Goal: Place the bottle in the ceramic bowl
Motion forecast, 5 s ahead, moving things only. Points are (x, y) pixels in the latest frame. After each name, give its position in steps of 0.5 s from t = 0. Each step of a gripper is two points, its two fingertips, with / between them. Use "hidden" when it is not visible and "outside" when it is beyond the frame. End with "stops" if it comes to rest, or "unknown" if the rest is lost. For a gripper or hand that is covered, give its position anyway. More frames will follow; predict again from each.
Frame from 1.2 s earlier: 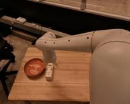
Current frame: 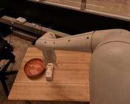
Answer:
small white bottle: (50, 72) (50, 72) (50, 72) (50, 72) (50, 72) (50, 72) (49, 72) (49, 70) (49, 67) (44, 65) (39, 65)
robot's right gripper: (46, 68)/(59, 67) (46, 68)/(59, 67) (46, 68)/(59, 67) (47, 70)/(59, 69) (46, 72)/(58, 72) (44, 73)/(55, 72) (44, 74)/(55, 74) (48, 74)/(52, 74) (50, 70)/(50, 70) (45, 66)/(46, 66) (40, 66)/(41, 66)

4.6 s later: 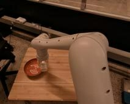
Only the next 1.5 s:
small white bottle: (43, 65) (38, 65) (36, 67) (36, 67)
robot's right gripper: (44, 66)/(45, 66) (38, 66)/(40, 66) (31, 69)/(42, 65) (30, 69)/(43, 65)

